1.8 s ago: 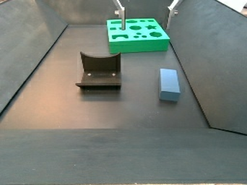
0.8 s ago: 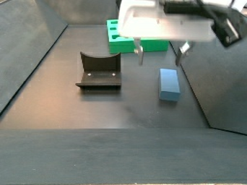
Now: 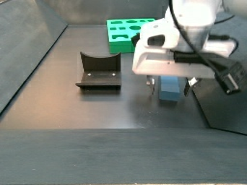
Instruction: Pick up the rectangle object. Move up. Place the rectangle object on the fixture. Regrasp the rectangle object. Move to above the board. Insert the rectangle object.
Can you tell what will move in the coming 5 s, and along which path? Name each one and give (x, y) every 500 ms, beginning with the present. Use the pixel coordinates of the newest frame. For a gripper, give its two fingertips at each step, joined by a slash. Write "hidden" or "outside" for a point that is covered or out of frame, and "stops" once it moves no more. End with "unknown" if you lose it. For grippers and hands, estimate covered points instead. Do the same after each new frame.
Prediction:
blue rectangular block: (169, 85) (171, 85) (171, 85) (173, 85) (175, 75) (178, 64) (185, 43) (192, 24) (168, 18) (147, 14) (132, 13)
gripper: (153, 93)/(183, 94) (161, 95)/(174, 96) (162, 96)/(175, 96) (164, 96)/(178, 97) (166, 86)/(180, 87) (168, 76)/(183, 77) (173, 58)/(190, 59) (180, 36)/(198, 37) (156, 27)/(172, 29) (138, 23)/(153, 24) (124, 21)/(138, 23)

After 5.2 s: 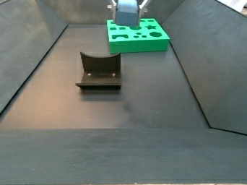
blue rectangular block: (127, 12) (113, 13) (102, 16) hidden hidden (99, 66) stops
gripper: (119, 22)/(133, 24) (105, 24)/(121, 25) (92, 24)/(108, 24) (93, 43)/(107, 43) (94, 65)/(107, 65) (93, 77)/(106, 77) (84, 71)/(112, 71) (80, 53)/(111, 53) (79, 30)/(111, 29) (81, 5)/(113, 3) (81, 8)/(113, 4)

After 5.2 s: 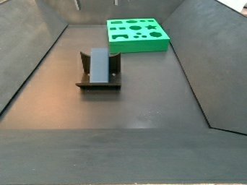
blue rectangular block: (99, 66) (99, 66) (99, 66) (99, 66) (99, 66) (99, 66) (99, 66) (100, 66) (99, 57) (93, 36) (89, 14)
gripper: (81, 8)/(113, 4) (81, 8)/(114, 5) (81, 7)/(115, 5) (80, 5)/(115, 3) (84, 21)/(117, 18) (87, 44)/(117, 41) (88, 59)/(116, 57) (88, 63)/(115, 61) (93, 55)/(106, 54) (87, 33)/(102, 33) (83, 10)/(98, 11)

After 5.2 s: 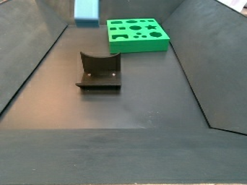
blue rectangular block: (87, 5) hidden hidden hidden hidden hidden hidden hidden (130, 0) (127, 1) (124, 2)

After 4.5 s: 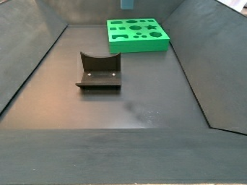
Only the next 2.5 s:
blue rectangular block: (127, 1) (124, 2) (121, 4) (120, 7) (119, 10) (118, 13)
gripper: outside outside outside (110, 5)/(118, 5) (111, 7)/(120, 7) (113, 9)/(121, 9)

